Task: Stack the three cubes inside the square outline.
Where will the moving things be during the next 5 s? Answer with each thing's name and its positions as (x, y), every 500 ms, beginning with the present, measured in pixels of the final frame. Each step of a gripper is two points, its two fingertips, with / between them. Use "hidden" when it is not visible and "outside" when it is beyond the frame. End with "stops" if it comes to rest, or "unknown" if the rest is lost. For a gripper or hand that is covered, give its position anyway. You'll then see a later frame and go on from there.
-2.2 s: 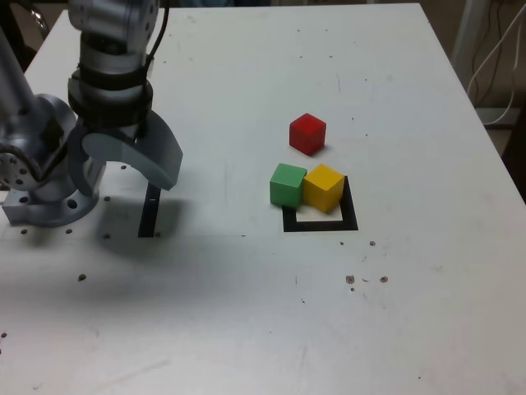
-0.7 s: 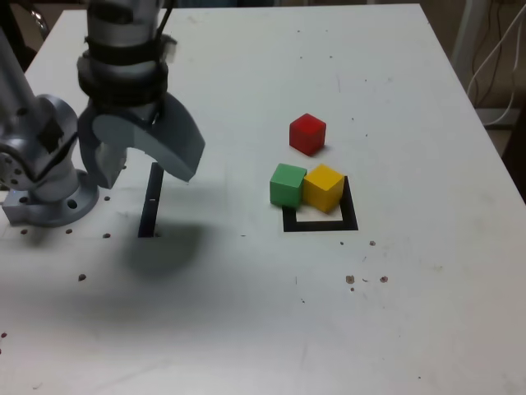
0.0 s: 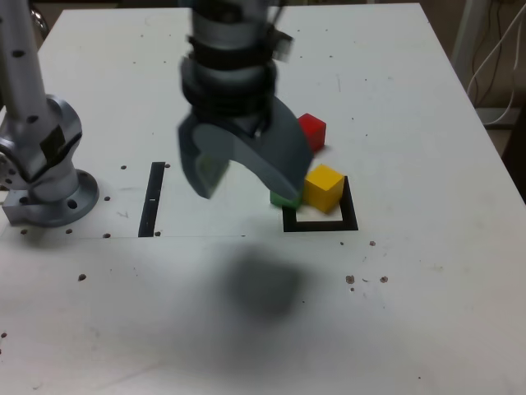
yellow cube: (323, 188) hidden (322, 184) (304, 167) (270, 149) (261, 144) (261, 143) (258, 145) (256, 146) stops
green cube: (288, 185) (288, 185) (288, 185) (280, 183) (243, 169) (232, 164) stops
gripper: (293, 213)/(215, 185) (371, 270)/(294, 230) (401, 288)/(333, 241) (381, 241)/(320, 201) (330, 208)/(271, 174) (329, 178)/(268, 150) (335, 135)/(278, 100) (345, 144)/(298, 107) (321, 166)/(279, 131) (326, 171)/(286, 142) (310, 161)/(289, 146)

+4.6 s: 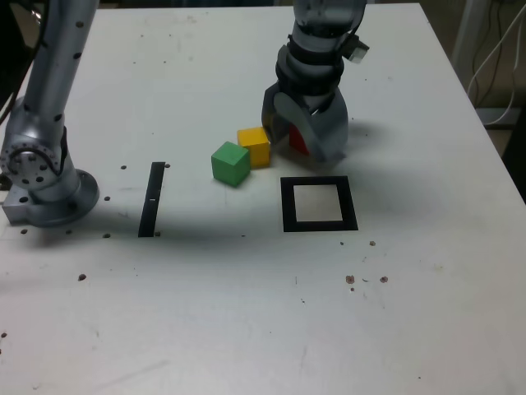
red cube: (307, 134) (304, 127) (301, 120) (322, 141) (312, 166) (316, 178) (318, 188) stops
gripper: (322, 170)/(287, 143) (307, 158)/(290, 145) (306, 141)/(290, 132) (329, 164)/(310, 156) (315, 189)/(295, 184) (317, 206)/(296, 204) (365, 208)/(297, 200) (358, 162)/(287, 152) (303, 105)/(241, 77) (279, 131)/(225, 98) (275, 150)/(221, 119)

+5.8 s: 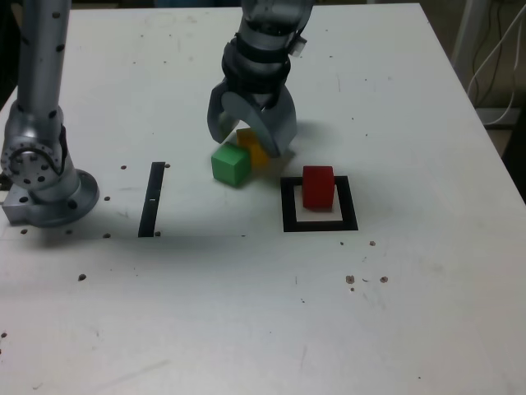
yellow cube: (253, 147) (252, 144) (250, 141) (253, 128) (275, 116) (304, 131) (318, 146) (319, 156) (320, 165) stops
gripper: (276, 167)/(230, 138) (257, 168)/(221, 144) (251, 156)/(232, 144) (256, 146)/(242, 137) (277, 110)/(259, 102) (316, 138)/(295, 135) (317, 156)/(298, 151) (323, 165)/(300, 160) (336, 182)/(302, 174) (339, 181)/(298, 172) (361, 183)/(295, 167)

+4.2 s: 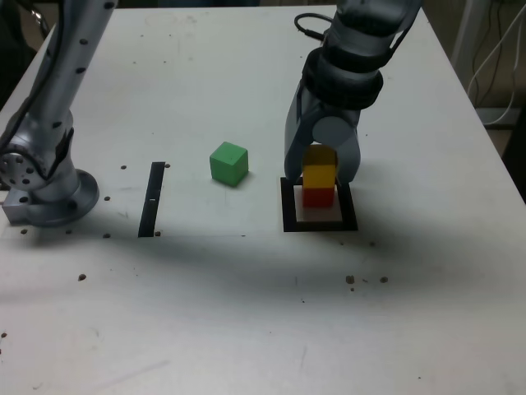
green cube: (229, 164) (229, 164) (229, 164) (229, 164) (229, 164) (229, 164) (226, 163) (237, 150) (271, 121) (305, 91) (319, 98)
gripper: (336, 183)/(299, 175) (352, 184)/(298, 171) (361, 158)/(290, 144) (287, 121)/(219, 92) (251, 161)/(194, 125) (243, 180)/(197, 151) (234, 178)/(209, 163) (219, 180)/(209, 174) (236, 133)/(226, 128) (281, 108)/(271, 107) (319, 114)/(309, 113)

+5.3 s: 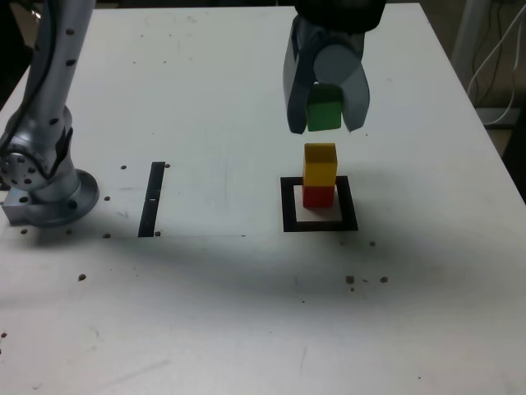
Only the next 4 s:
green cube: (324, 107) (325, 124) (324, 130) (323, 136) stops
gripper: (315, 129)/(305, 128) (316, 146)/(305, 144) (320, 160)/(303, 156) (334, 164)/(305, 157) (348, 170)/(300, 156) (369, 164)/(297, 144) (347, 115)/(264, 103) (234, 135)/(157, 114) (197, 177)/(124, 160)

